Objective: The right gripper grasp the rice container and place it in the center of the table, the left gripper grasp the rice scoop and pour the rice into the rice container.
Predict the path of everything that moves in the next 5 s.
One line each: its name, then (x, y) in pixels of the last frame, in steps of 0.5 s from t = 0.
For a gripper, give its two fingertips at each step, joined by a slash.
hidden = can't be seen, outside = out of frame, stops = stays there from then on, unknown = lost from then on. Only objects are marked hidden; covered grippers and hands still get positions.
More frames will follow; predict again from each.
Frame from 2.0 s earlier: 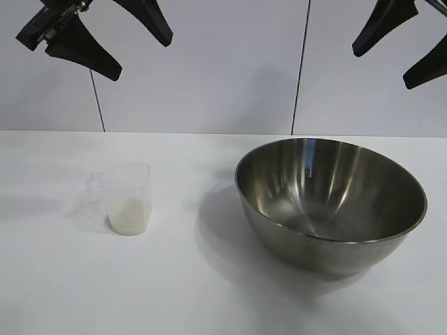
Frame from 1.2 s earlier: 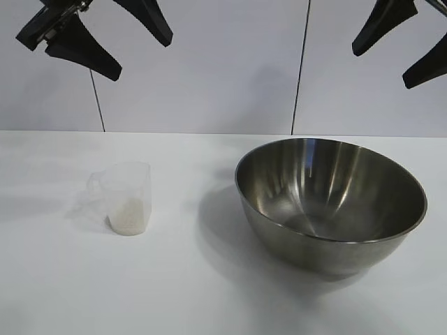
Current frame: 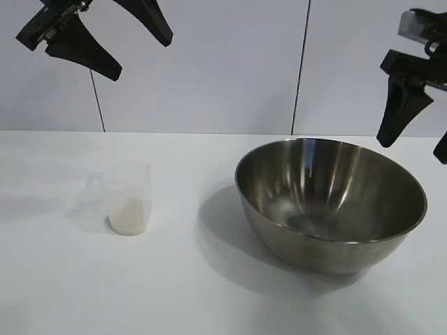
stainless steel bowl: (330, 205) (330, 205) (329, 205) (317, 196) (301, 179) (258, 195) (263, 197) (260, 194) (259, 203) stops
robot's right gripper: (386, 153)/(426, 165) (382, 185)/(420, 195) (366, 206)/(400, 217) (380, 212)/(381, 213) (357, 197)/(357, 197) (321, 207)/(321, 207) (324, 204)/(325, 204) (324, 204)/(325, 204) (311, 199)/(334, 208) (320, 195)/(349, 204) (335, 78)/(363, 85)

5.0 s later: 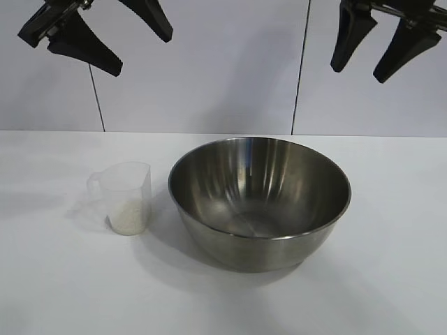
robot's left gripper: (144, 66)/(174, 43) (144, 66)/(174, 42) (145, 61)/(174, 38) (145, 62)/(174, 40) (134, 69)/(163, 54) (108, 70)/(138, 62) (23, 88)/(60, 83) (1, 111)/(40, 112) outside/(6, 139) outside/(33, 167) (32, 219)/(66, 228)
robot's right gripper: (335, 78)/(363, 85) (365, 30)/(394, 41) (375, 24)/(404, 36) (376, 59)/(406, 70) (377, 73)/(407, 84) (378, 73)/(408, 83) (376, 70)/(406, 81) (375, 69)/(405, 79) stops

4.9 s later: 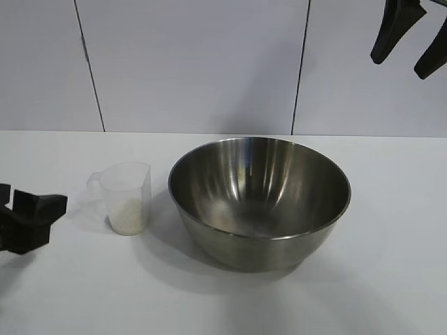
clear plastic measuring cup: (124, 198) (124, 198) (124, 198) (126, 196) (128, 195) (128, 195) (128, 195) (120, 196) (120, 164) (127, 126) (186, 109)
robot's left gripper: (28, 198)/(63, 206) (47, 212)/(80, 220) (65, 211)/(97, 218) (74, 199)/(105, 204) (67, 198)/(99, 203) (74, 209)/(104, 213) (81, 202)/(111, 205) (102, 193)/(107, 194) (105, 185)/(105, 185) (102, 114)/(103, 114) (169, 98)/(170, 98)
robot's right gripper: (375, 68)/(404, 78) (374, 66)/(404, 76) (373, 65)/(403, 75) (374, 64)/(403, 74) (373, 62)/(402, 72) stops

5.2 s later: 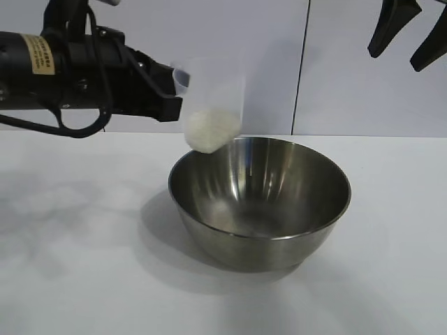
clear plastic measuring cup: (211, 105) (250, 121) (240, 122) (231, 131) (231, 135) (233, 137) (238, 111) (232, 89) (220, 117) (218, 108) (215, 96)
robot's left gripper: (194, 87)/(195, 87) (241, 90)/(241, 91) (237, 89)/(237, 90) (248, 97)/(248, 98) (254, 113)/(254, 114) (261, 105)/(260, 106) (268, 59)/(268, 60) (263, 40)/(263, 41) (249, 65)/(248, 65) (248, 54)/(248, 55) (235, 60)/(235, 61)

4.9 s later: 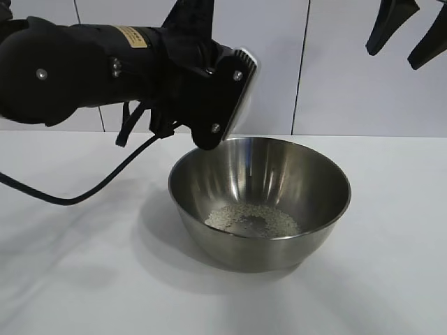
clear plastic measuring cup: (218, 106) (206, 66) (147, 29) (98, 85) (53, 131) (78, 150) (100, 173) (107, 189) (114, 196) stops
robot's left gripper: (241, 59)/(241, 60) (202, 34)/(203, 35) (125, 0)/(125, 0) (81, 88)/(82, 88) (36, 126)/(36, 126) (59, 144)/(60, 144) (95, 170)/(95, 170) (94, 186)/(94, 186) (82, 183)/(102, 188) (67, 200)/(90, 205) (20, 149)/(47, 145)

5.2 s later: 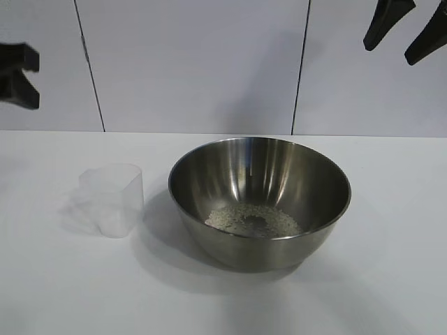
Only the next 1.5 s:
robot's left gripper: (18, 111)/(47, 106) (107, 68)/(133, 58) (126, 85)/(159, 69) (126, 85)/(160, 69)
robot's right gripper: (369, 54)/(396, 64) (360, 55)/(387, 67) (356, 56)/(383, 68) (356, 62)/(384, 75)

